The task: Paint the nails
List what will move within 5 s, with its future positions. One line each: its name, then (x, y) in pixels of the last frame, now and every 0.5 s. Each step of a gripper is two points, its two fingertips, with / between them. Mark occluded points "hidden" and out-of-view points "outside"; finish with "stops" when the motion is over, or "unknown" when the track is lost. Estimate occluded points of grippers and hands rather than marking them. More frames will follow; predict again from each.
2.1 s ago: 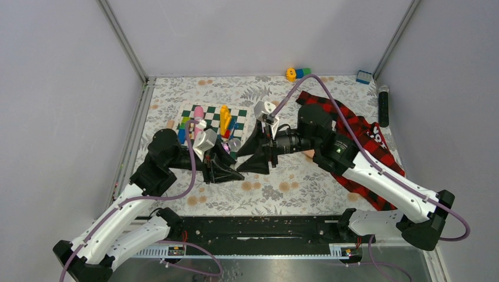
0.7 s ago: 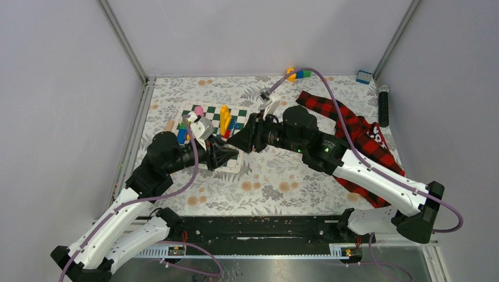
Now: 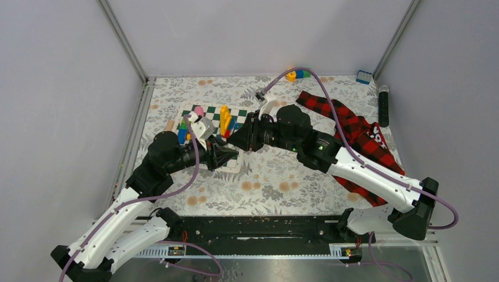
nail polish bottle: (225, 146) (227, 148) (235, 164) (236, 167) (237, 167) (238, 167) (236, 162) (231, 151) (226, 145) stops
white polish cap with brush: hidden hidden hidden (238, 160) (239, 160) (240, 160) (240, 155) (235, 144) (231, 140) hidden hidden
robot's left gripper: (236, 148)/(239, 152) (238, 150)/(240, 154) (245, 166)/(245, 171) (246, 171)/(245, 176) (247, 170)/(246, 176) (248, 170)/(247, 175) (247, 169)/(246, 174) (240, 152)/(242, 156) (236, 148)/(238, 151) stops
robot's right gripper: (227, 139)/(230, 138) (228, 141)/(231, 139) (233, 160)/(233, 155) (235, 164)/(234, 159) (236, 163)/(235, 159) (237, 163)/(236, 158) (245, 171)/(242, 148) (241, 142)/(250, 134) (234, 140)/(242, 135) (229, 138)/(236, 134) (228, 141)/(234, 138)

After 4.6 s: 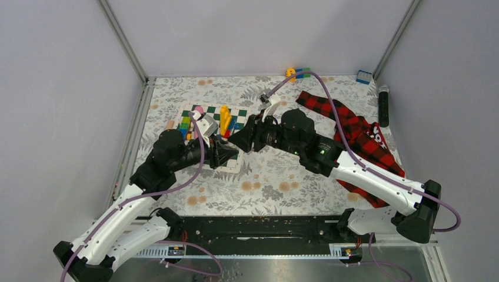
nail polish bottle: (225, 145) (225, 145) (226, 146) (229, 150) (237, 161) (238, 165) (236, 163) (233, 156) (226, 145) stops
white polish cap with brush: hidden hidden hidden hidden (240, 154) (241, 158) (240, 156) (237, 150) (231, 139) (229, 138) hidden
robot's left gripper: (236, 147)/(239, 151) (236, 147)/(239, 151) (236, 147)/(239, 150) (238, 149)/(240, 152) (246, 163)/(246, 167) (247, 167)/(246, 172) (247, 172)/(246, 177) (244, 162)/(244, 167) (235, 146)/(238, 149) stops
robot's right gripper: (228, 138)/(236, 134) (227, 141)/(233, 138) (228, 139)/(231, 138) (230, 141)/(232, 139) (237, 156)/(238, 153) (238, 161)/(238, 157) (239, 166)/(238, 161) (244, 162)/(250, 142) (237, 147)/(244, 138) (230, 140)/(237, 136) (226, 139)/(233, 136)

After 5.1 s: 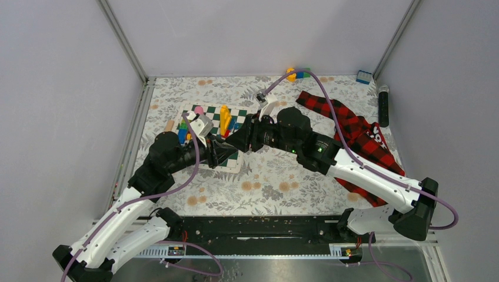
nail polish bottle: (225, 144) (225, 144) (226, 145) (232, 152) (237, 160) stops
white polish cap with brush: hidden hidden hidden hidden (238, 149) (241, 148) (246, 146) (247, 142) (245, 142) stops
robot's left gripper: (235, 145)/(238, 148) (235, 145)/(238, 148) (235, 146)/(238, 150) (243, 152)/(244, 157) (247, 162)/(246, 167) stops
robot's right gripper: (226, 139)/(233, 136) (225, 137)/(230, 135) (226, 137)/(229, 136) (230, 144)/(232, 141) (234, 154)/(234, 150) (237, 153)/(237, 149) (243, 150)/(243, 146) (245, 144)/(245, 140) (241, 145)/(242, 141) stops

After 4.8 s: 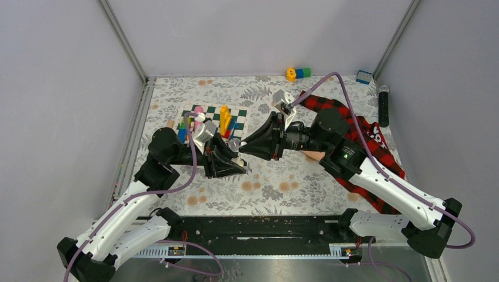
robot's right gripper: (239, 147)/(240, 143) (239, 149)/(239, 144) (239, 150)/(239, 146) (241, 149)/(242, 144) (243, 149)/(244, 145) (250, 144)/(252, 139) (243, 143)/(244, 139) (240, 145)/(241, 141) stops

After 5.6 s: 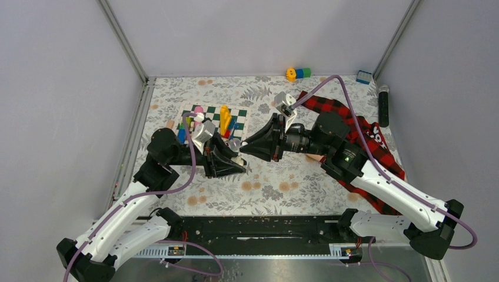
white polish cap with brush: (244, 144) (248, 143) (253, 143) (265, 135) hidden hidden hidden hidden hidden hidden hidden
robot's left gripper: (247, 164)/(246, 169) (247, 164)/(246, 169) (247, 164)/(246, 169) (241, 149)/(242, 153) (218, 134)/(222, 136) stops
robot's right gripper: (240, 148)/(241, 144) (241, 149)/(242, 145) (248, 147)/(249, 143) (277, 124)/(281, 121) (287, 136)/(290, 135) (288, 130)/(292, 130) (293, 131)/(296, 132) stops

